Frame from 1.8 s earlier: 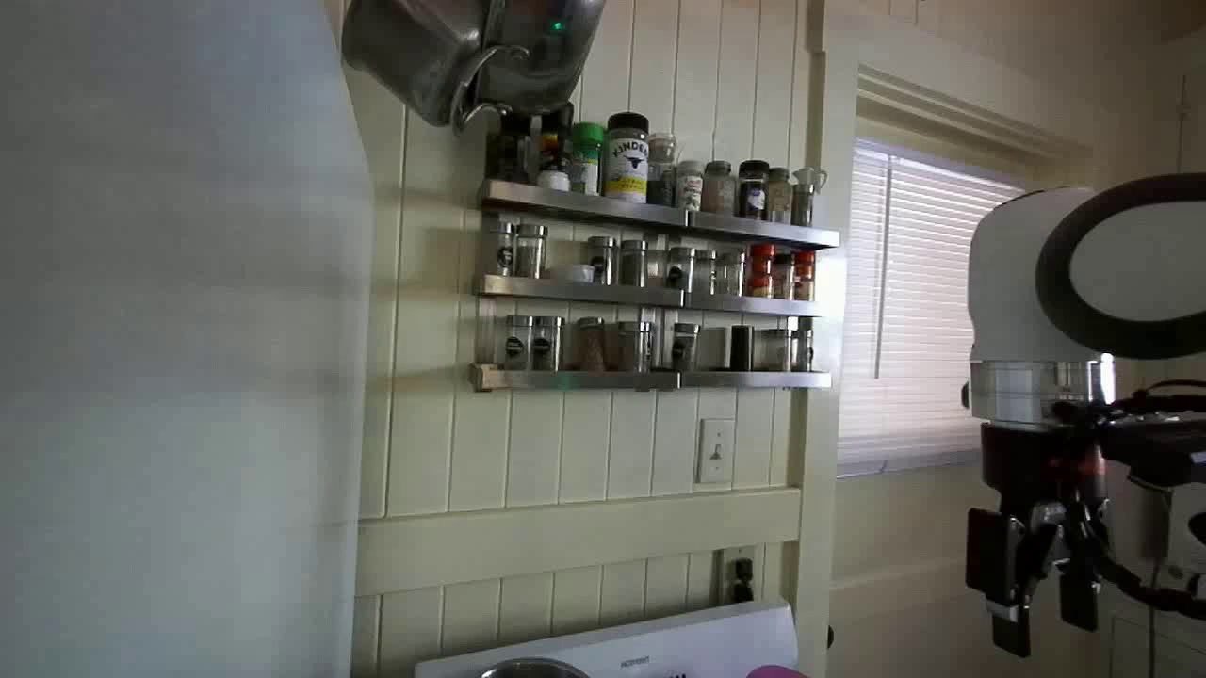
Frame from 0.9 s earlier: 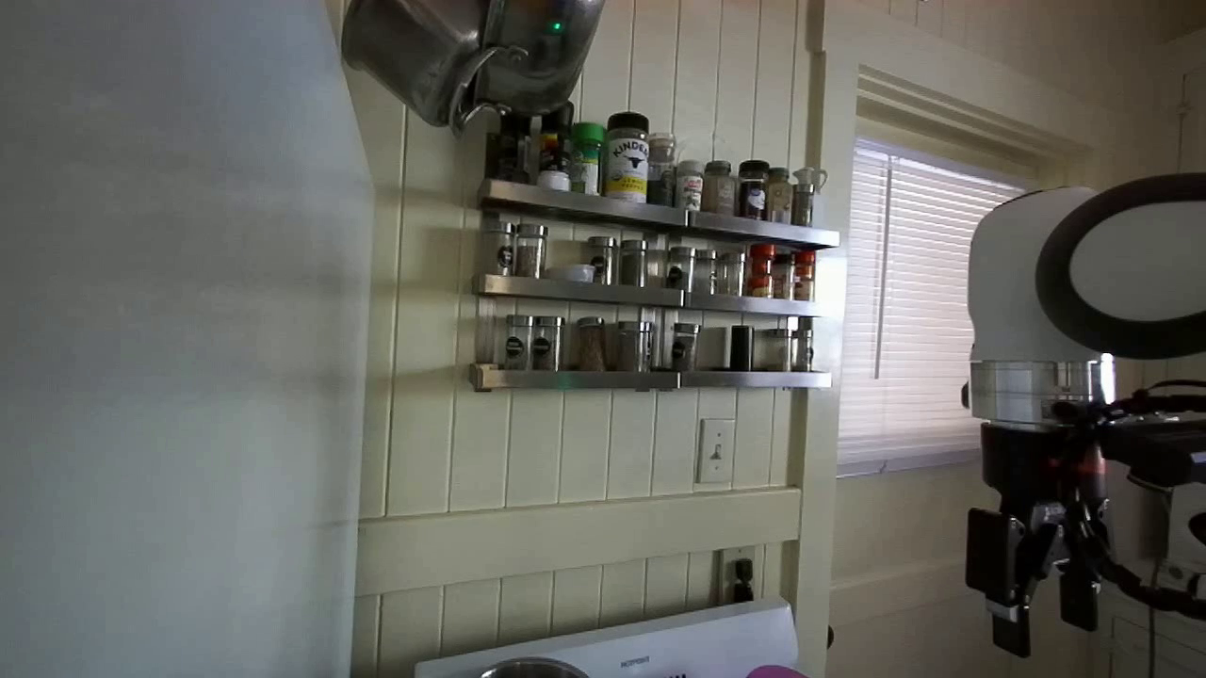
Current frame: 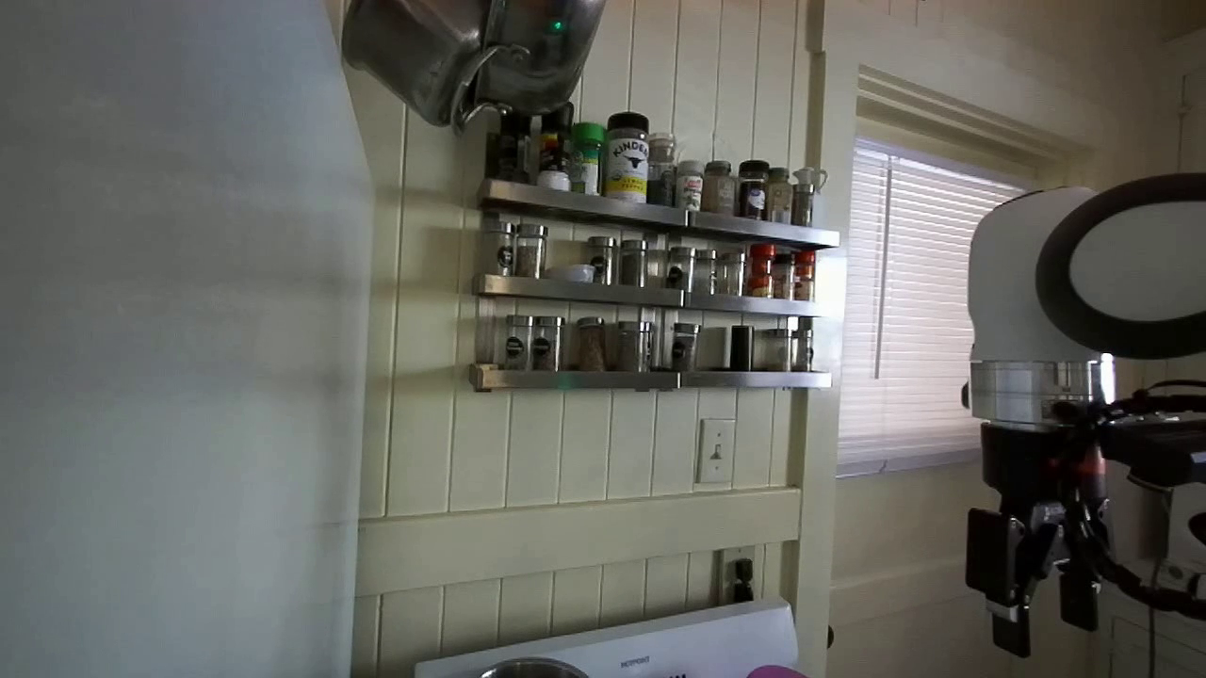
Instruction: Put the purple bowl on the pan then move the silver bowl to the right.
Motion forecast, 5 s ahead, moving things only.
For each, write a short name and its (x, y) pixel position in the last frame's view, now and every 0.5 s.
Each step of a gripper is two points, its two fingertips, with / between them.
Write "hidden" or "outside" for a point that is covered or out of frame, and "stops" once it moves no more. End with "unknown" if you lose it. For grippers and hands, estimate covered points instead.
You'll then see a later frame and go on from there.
gripper: (1076, 625)/(1014, 650) (1063, 619)/(1005, 646) (984, 601)/(936, 627) (943, 607)/(896, 630) (931, 602)/(866, 626) (903, 610)/(846, 634) (891, 651)/outside (883, 660)/outside (862, 662)/outside (812, 666)/outside outside

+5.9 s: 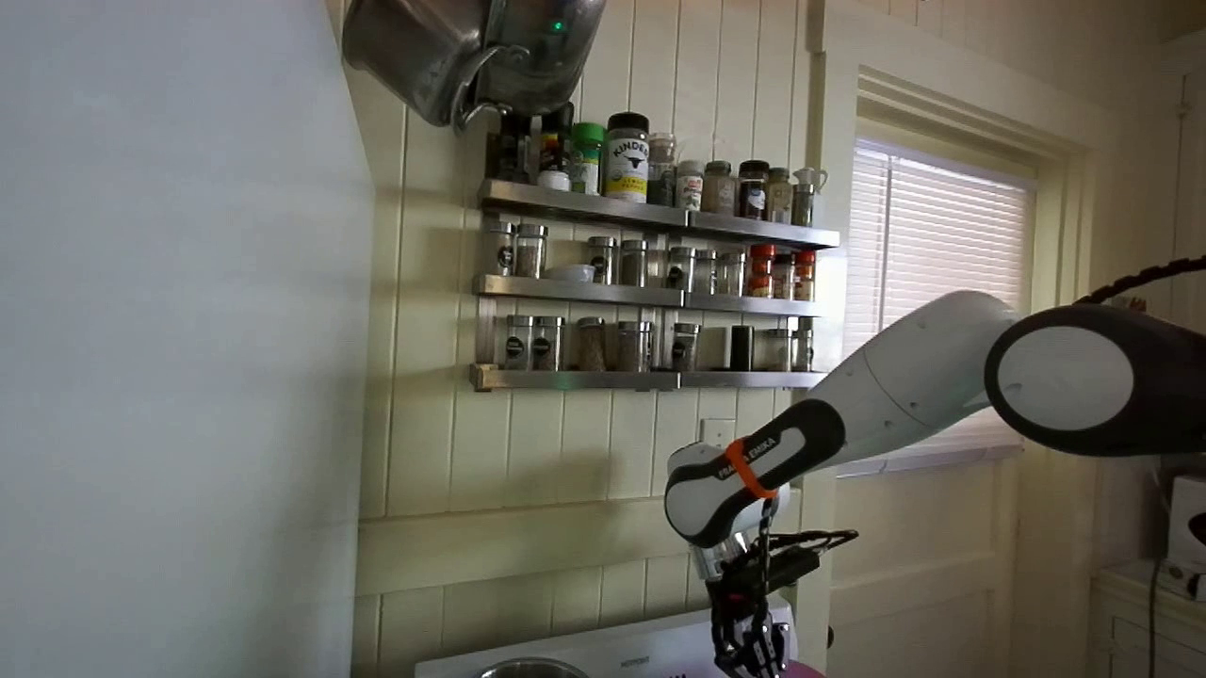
purple bowl: (784, 672) (777, 670) (771, 669) hidden hidden (701, 674) hidden hidden hidden hidden hidden

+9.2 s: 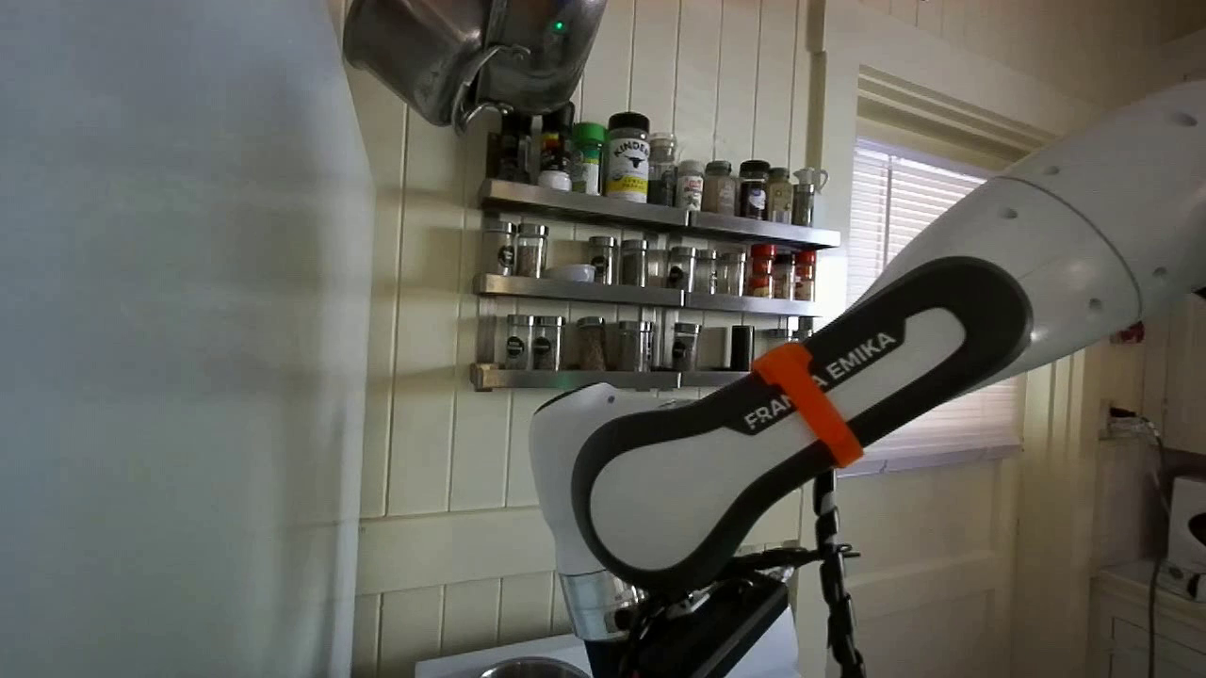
gripper: outside outside (740, 676)/outside (804, 611)/(745, 628) (807, 612)/(752, 630) (715, 610)/(665, 630) (650, 620)/(602, 648) (629, 642)/(582, 676) (631, 654)/outside (624, 676)/outside outside

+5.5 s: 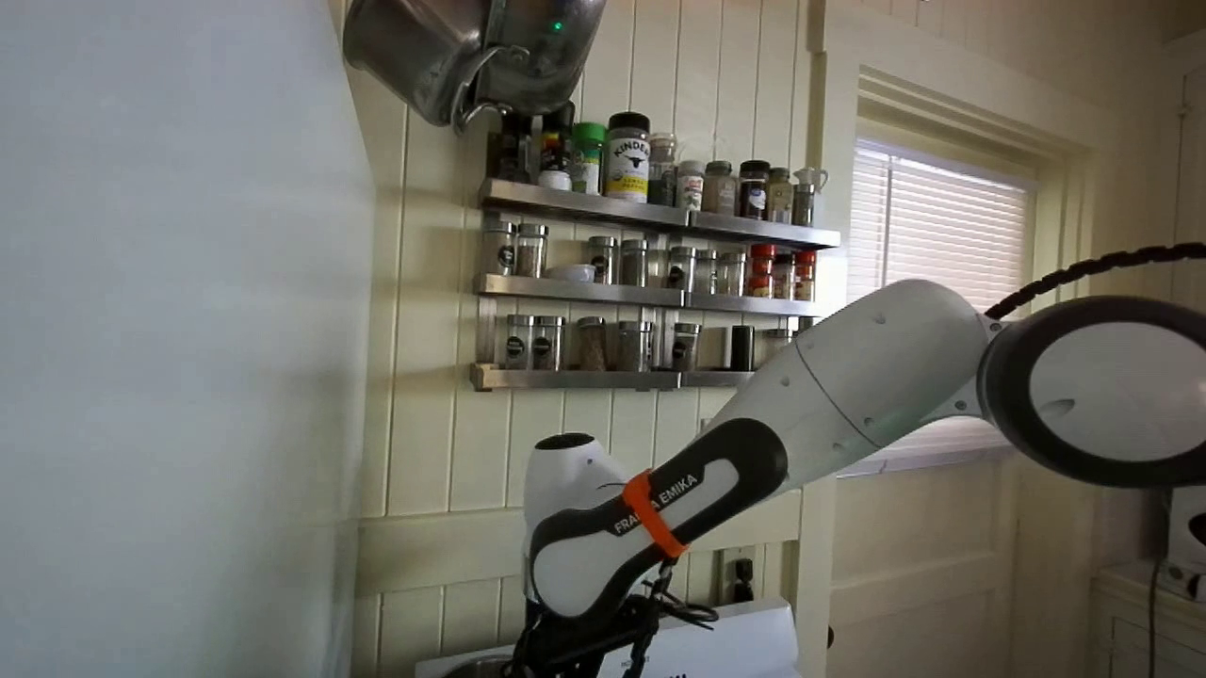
silver bowl: (501, 672) (523, 669) (565, 664) (619, 661) (660, 661) (698, 657) (741, 651) (738, 648) (724, 641) (758, 647) (794, 653)

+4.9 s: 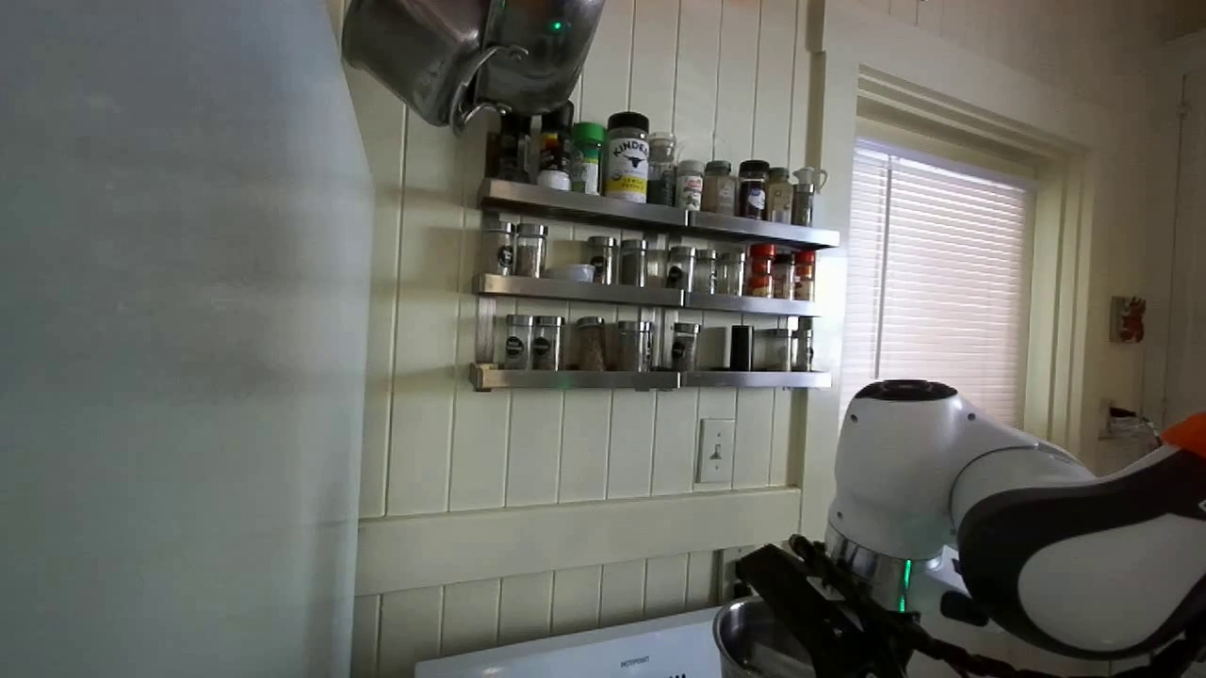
silver bowl: (790, 654) (805, 652) (827, 652) (848, 653) (863, 654) (833, 657) (802, 660) (771, 668) (756, 664) (749, 657) (742, 657)

